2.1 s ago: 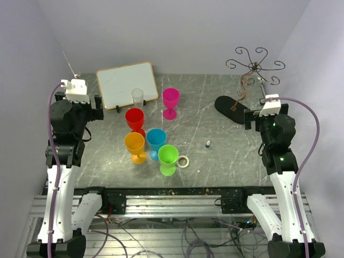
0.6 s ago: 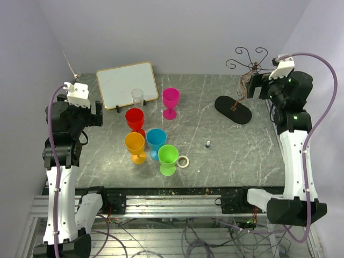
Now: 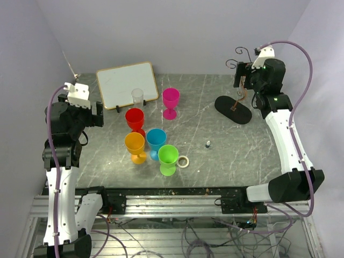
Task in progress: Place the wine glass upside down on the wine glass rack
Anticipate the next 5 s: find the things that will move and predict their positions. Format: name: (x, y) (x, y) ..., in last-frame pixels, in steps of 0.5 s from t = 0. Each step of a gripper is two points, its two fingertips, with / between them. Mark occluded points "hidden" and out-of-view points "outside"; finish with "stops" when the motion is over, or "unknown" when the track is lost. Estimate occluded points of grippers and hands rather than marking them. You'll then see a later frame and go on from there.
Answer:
copper wire wine glass rack: (246, 88) (246, 88) (246, 88) (244, 88) (237, 90) (228, 95) (220, 100) stops
robot's left gripper: (79, 104)/(102, 108) (80, 103)/(102, 108) (81, 104)/(103, 108) (89, 107)/(109, 113) (92, 109)/(112, 115) (93, 110)/(113, 116) (95, 112)/(114, 119) (98, 113)/(115, 120) (100, 106)/(117, 111) (117, 84)/(132, 90) (132, 88)/(138, 91)
robot's right gripper: (236, 75)/(257, 74) (239, 76)/(257, 76) (241, 77)/(252, 77) (235, 79)/(247, 78) (230, 84)/(241, 82) (222, 88)/(234, 85) (216, 91)/(228, 89) (213, 96)/(226, 92) (214, 101)/(232, 92) (238, 90)/(259, 80) (237, 92)/(255, 83)

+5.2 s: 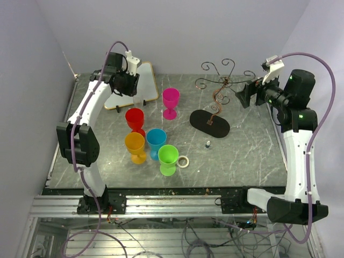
clear wine glass: (139, 101) (138, 98) (136, 88) (139, 58) (162, 50) (166, 52) (167, 53) (167, 53) (167, 54) (170, 56) (187, 51)
robot's left gripper: (133, 91)/(138, 93) (136, 91)/(136, 91) (132, 77)/(132, 77) (129, 50)/(129, 50) (144, 41)/(144, 41) (148, 44)/(148, 44) (149, 44)/(149, 44) (149, 45)/(149, 45) (149, 45)/(149, 45) (151, 48)/(151, 48) (143, 50)/(153, 58)
robot's right gripper: (236, 93)/(255, 84) (237, 94)/(256, 86) (241, 93)/(261, 84) (236, 82)/(253, 72) (202, 72)/(212, 63) (191, 62)/(195, 60) (193, 60)/(194, 60) (191, 61)/(192, 61) (191, 61)/(192, 61) (192, 60)/(193, 60) (206, 55)/(206, 55)

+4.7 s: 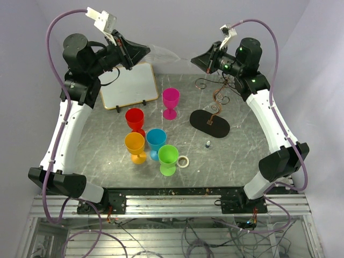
clear wine glass: (170, 56) (195, 48) (213, 40) (207, 53) (213, 66) (216, 71) (217, 72) (218, 72) (220, 73) (223, 73) (225, 70)
robot's left gripper: (150, 49)/(150, 49) (138, 51)/(150, 61) (132, 62)/(145, 73) (130, 64)/(142, 77) (130, 65)/(143, 78) (131, 67)/(143, 79) (131, 68)/(143, 80) stops
robot's right gripper: (192, 60)/(193, 59) (221, 50)/(222, 50) (246, 34)/(247, 33) (235, 38)/(236, 37) (225, 51)/(225, 50) (226, 58)/(226, 57) (226, 59)/(227, 58) (223, 61)/(224, 60) (227, 60)/(228, 59) (233, 63)/(234, 62) (240, 57)/(241, 57)

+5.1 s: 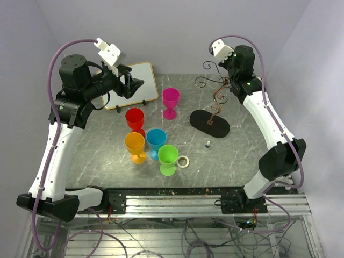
clear wine glass: (226, 70) (224, 68) (218, 69) (216, 70) (214, 71) (213, 71) (213, 72) (214, 72) (217, 72) (222, 72) (223, 71)
robot's left gripper: (133, 69)/(145, 81) (132, 69)/(144, 81) (133, 70)/(144, 82) (132, 70)/(144, 82) (132, 72)/(144, 84) (132, 73)/(144, 86) (132, 75)/(144, 88) (132, 75)/(143, 89) (131, 78)/(143, 91) (128, 80)/(141, 90) (126, 85)/(138, 91)
robot's right gripper: (239, 57)/(240, 56) (236, 54)/(237, 53) (226, 58)/(227, 57) (222, 60)/(222, 59) (220, 61)/(221, 59) (219, 61)/(221, 59) (218, 62)/(220, 60) (217, 64)/(219, 62) (214, 66)/(216, 64) (210, 64)/(213, 61) (215, 67)/(228, 56)

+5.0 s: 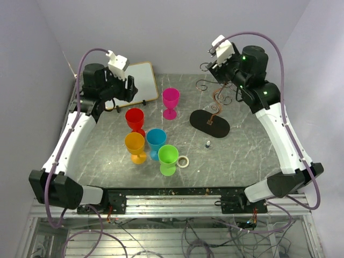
red plastic goblet: (135, 122) (135, 122) (135, 122) (136, 121) (132, 100) (140, 89) (149, 78) (157, 67) (158, 67) (168, 65) (207, 45)
robot's left gripper: (126, 84)/(138, 90) (127, 102)/(136, 107) (129, 111)/(134, 113) (131, 111)/(131, 111) (126, 89)/(126, 89) (130, 64)/(130, 64) (139, 57)/(139, 57) (140, 58)/(140, 58) (140, 59)/(140, 59) (137, 60)/(142, 65) (131, 63)/(142, 72)
robot's right gripper: (214, 67)/(226, 57) (229, 66)/(245, 55) (229, 70)/(245, 59) (230, 70)/(246, 59) (231, 70)/(247, 60) (224, 66)/(235, 57) (197, 72)/(202, 66) (179, 72)/(182, 69) (178, 69)/(178, 69) (189, 62)/(189, 62) (229, 47)/(229, 47)

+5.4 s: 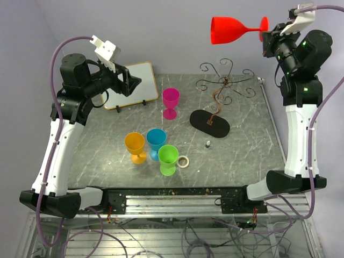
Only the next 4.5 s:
red plastic goblet: (236, 30) (262, 39) (260, 62) (254, 68) (246, 72) (239, 82) (237, 87) (241, 89) (244, 91) (247, 88)
robot's left gripper: (127, 69)/(141, 79) (126, 72)/(140, 83) (125, 72)/(139, 83) (124, 72)/(138, 83) (123, 72)/(137, 83) (123, 72)/(137, 84) stops
robot's right gripper: (263, 32)/(264, 32) (291, 38)/(293, 38) (279, 55)/(280, 54) (269, 50)/(270, 49) (254, 58)/(254, 57) (245, 66)/(245, 65) (243, 71)/(243, 70) (246, 72)/(246, 71) (252, 75)/(252, 74) (255, 71)/(255, 70)

